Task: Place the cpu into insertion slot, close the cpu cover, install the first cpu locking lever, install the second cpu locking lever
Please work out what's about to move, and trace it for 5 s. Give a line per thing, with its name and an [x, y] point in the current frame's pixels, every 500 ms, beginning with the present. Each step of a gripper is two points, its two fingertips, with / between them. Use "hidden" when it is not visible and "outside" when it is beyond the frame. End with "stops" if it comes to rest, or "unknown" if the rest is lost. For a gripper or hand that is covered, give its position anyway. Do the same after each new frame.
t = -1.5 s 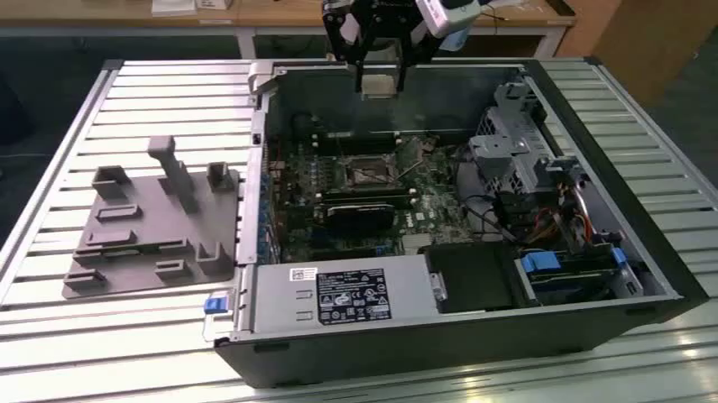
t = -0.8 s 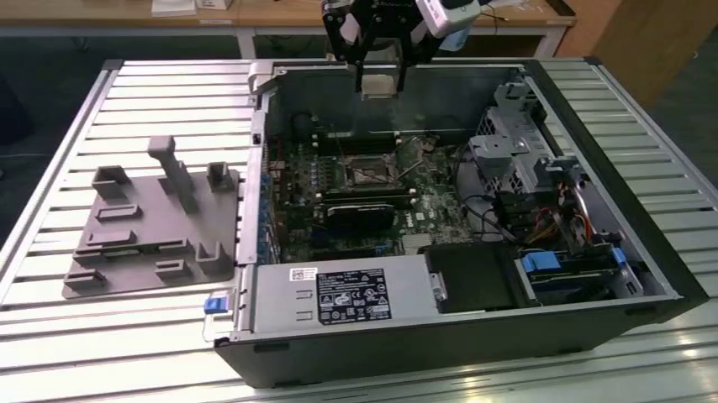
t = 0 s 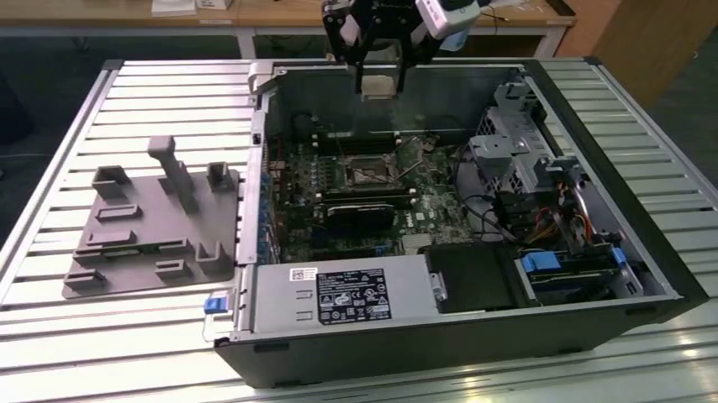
silver square CPU: [378, 86] [378, 92] [377, 98] [377, 104] [377, 110] [376, 115] [376, 120] [376, 125] [375, 128] [375, 132] [375, 136]
gripper: [394, 101]/[362, 101] [394, 105]/[361, 105] [393, 110]/[361, 111] [392, 115]/[361, 116] [392, 120]/[361, 120] [391, 125]/[361, 125] [390, 129]/[360, 129] [390, 133]/[360, 134] [389, 138]/[360, 138] [388, 142]/[359, 142] [388, 145]/[359, 145]

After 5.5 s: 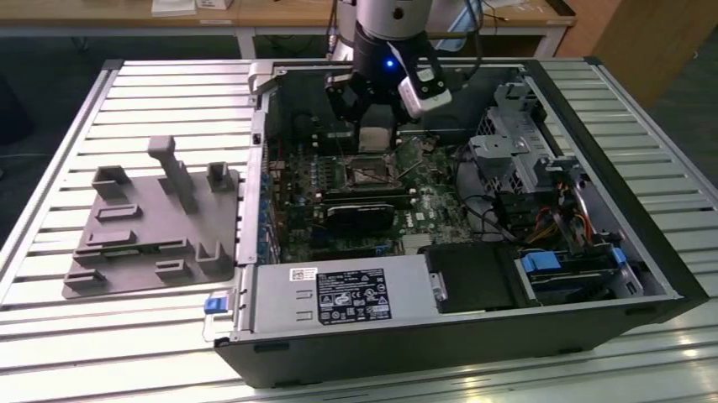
silver square CPU: [375, 140] [375, 142] [375, 144] [375, 146] [375, 147] [375, 150] [375, 152] [375, 155] [375, 157] stops
gripper: [389, 147]/[360, 146] [389, 150]/[361, 147] [390, 153]/[361, 148] [390, 156]/[363, 149] [390, 159]/[364, 150] [390, 162]/[365, 151] [390, 165]/[366, 153] [390, 168]/[367, 154] [390, 171]/[369, 156] stops

